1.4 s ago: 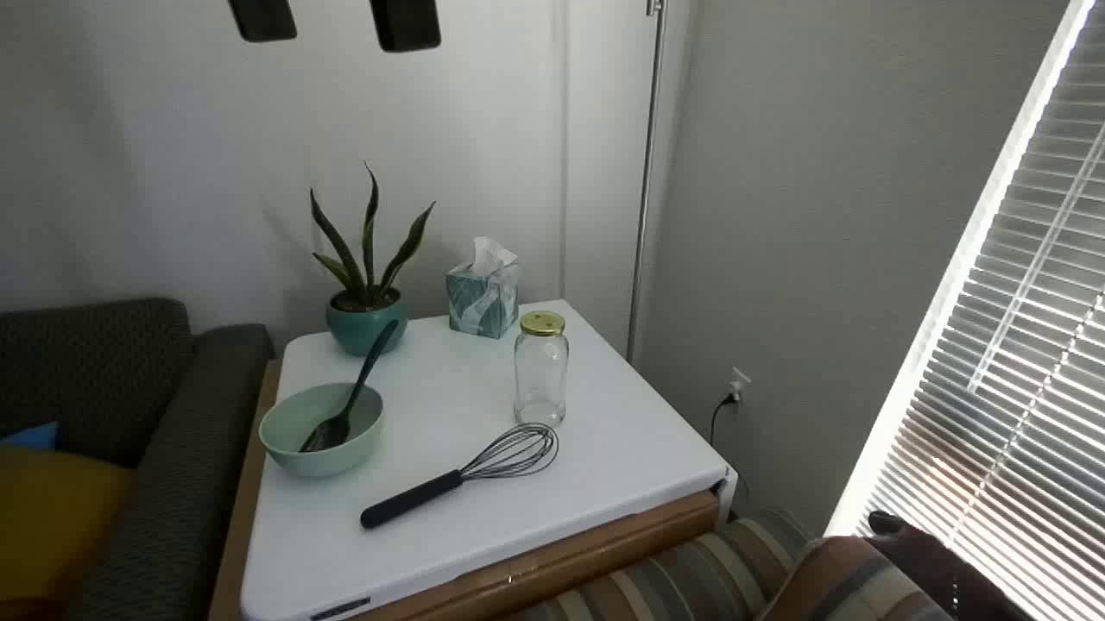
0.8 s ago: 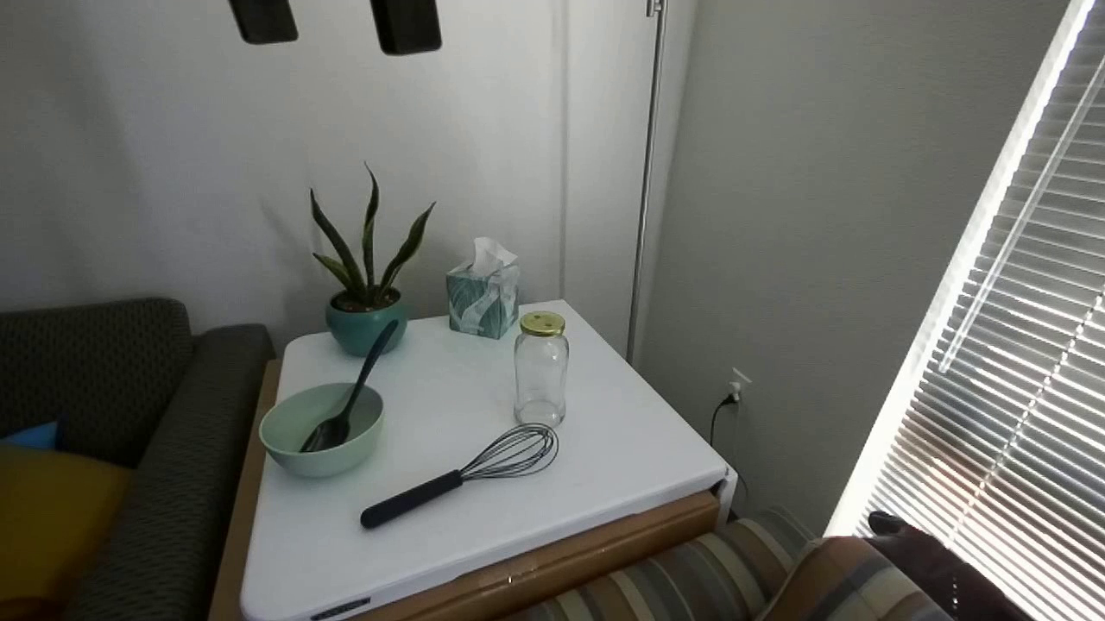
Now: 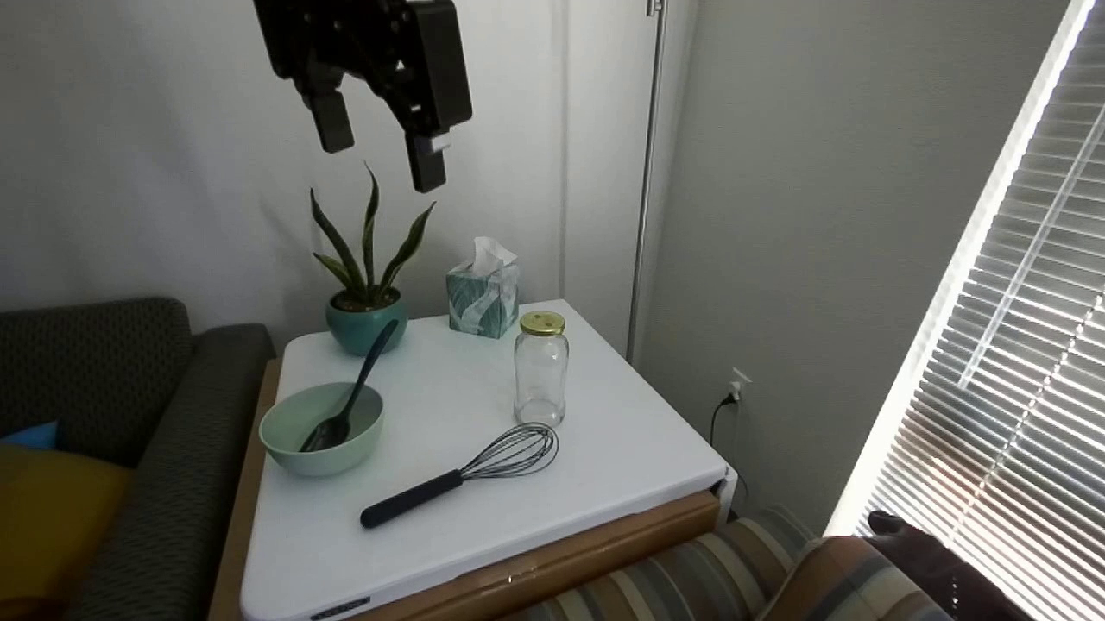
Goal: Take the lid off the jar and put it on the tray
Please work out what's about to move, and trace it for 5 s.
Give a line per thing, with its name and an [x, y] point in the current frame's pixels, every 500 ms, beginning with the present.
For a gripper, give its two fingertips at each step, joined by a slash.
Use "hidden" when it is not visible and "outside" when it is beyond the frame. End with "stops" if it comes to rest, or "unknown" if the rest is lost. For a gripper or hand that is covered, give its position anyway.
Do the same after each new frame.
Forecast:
gripper: [433, 180]/[346, 148] [465, 228]/[388, 210] [473, 229]/[397, 211] [469, 225]/[391, 209] [509, 210]/[423, 200] [561, 257]/[484, 248] [580, 285]/[513, 278] [576, 300]/[515, 291] [569, 311]/[509, 301] [573, 314]/[515, 304] [562, 334]/[508, 322]

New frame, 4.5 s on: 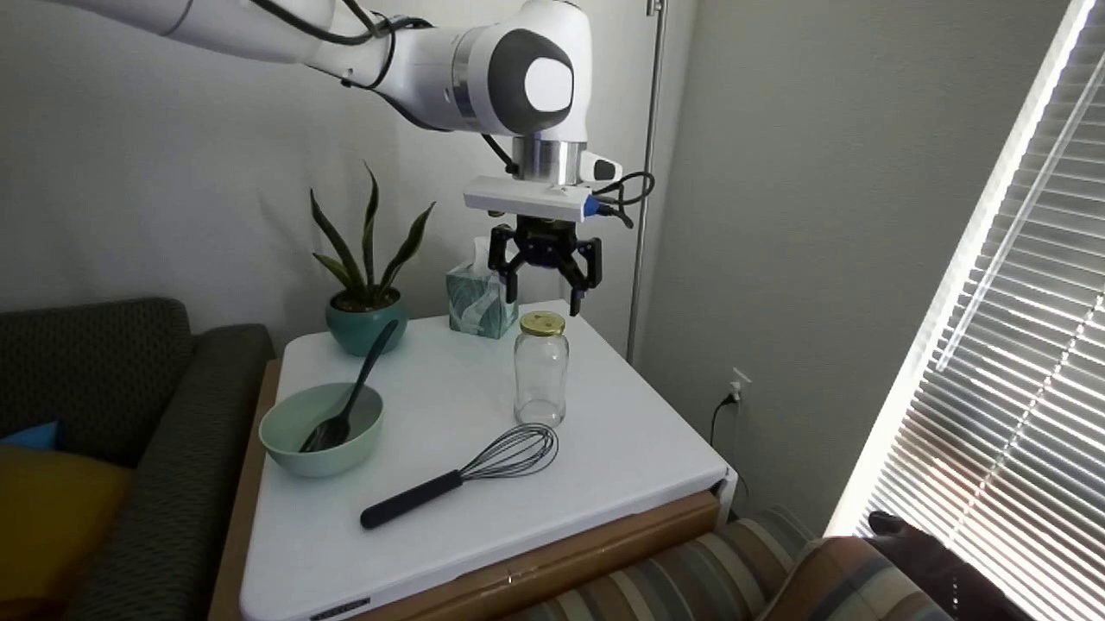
gold jar lid: [542, 323] [542, 323] [540, 321] [540, 321] [540, 321] [542, 322] [542, 319] [536, 301] [514, 264] [483, 321] [459, 370]
gripper: [573, 313]/[515, 303] [562, 334]/[508, 321] [565, 322]/[514, 313] [574, 320]/[523, 312] [572, 326]/[522, 316] [564, 342]/[522, 331] [560, 340]/[522, 331] [563, 320]/[525, 312] [539, 282]/[499, 279] [492, 325]/[453, 322] [480, 390]/[441, 385]

